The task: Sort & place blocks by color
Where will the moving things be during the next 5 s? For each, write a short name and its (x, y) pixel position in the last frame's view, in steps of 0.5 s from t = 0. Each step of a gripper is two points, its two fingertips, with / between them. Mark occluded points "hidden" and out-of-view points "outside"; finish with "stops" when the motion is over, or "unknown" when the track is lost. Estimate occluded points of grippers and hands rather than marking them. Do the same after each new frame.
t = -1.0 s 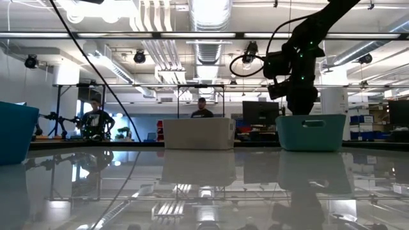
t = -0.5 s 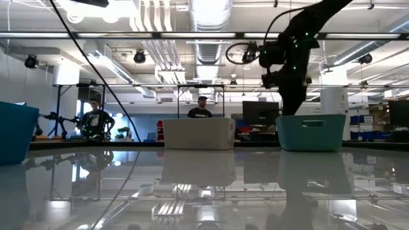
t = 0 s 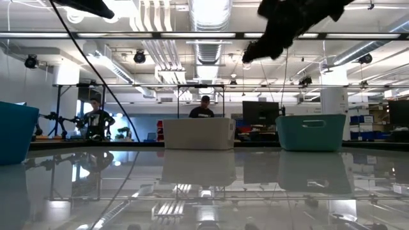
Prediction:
robot's left gripper: (111, 15)/(107, 11) (125, 15)/(125, 15) (100, 32)/(100, 32) (99, 48)/(99, 48) (103, 60)/(103, 60) (104, 65)/(104, 65) (105, 73)/(105, 73) (106, 80)/(106, 80) (106, 87)/(106, 87) (105, 92)/(105, 92) (105, 98)/(105, 98)
robot's right gripper: (248, 59)/(246, 63) (263, 35)/(260, 38) (280, 49)/(278, 50) (294, 43)/(293, 44) (303, 48)/(301, 49) (307, 52)/(306, 53) (311, 53)/(310, 54) (315, 31)/(314, 32) (311, 41)/(310, 43) (316, 64)/(314, 65) (316, 72)/(315, 72)

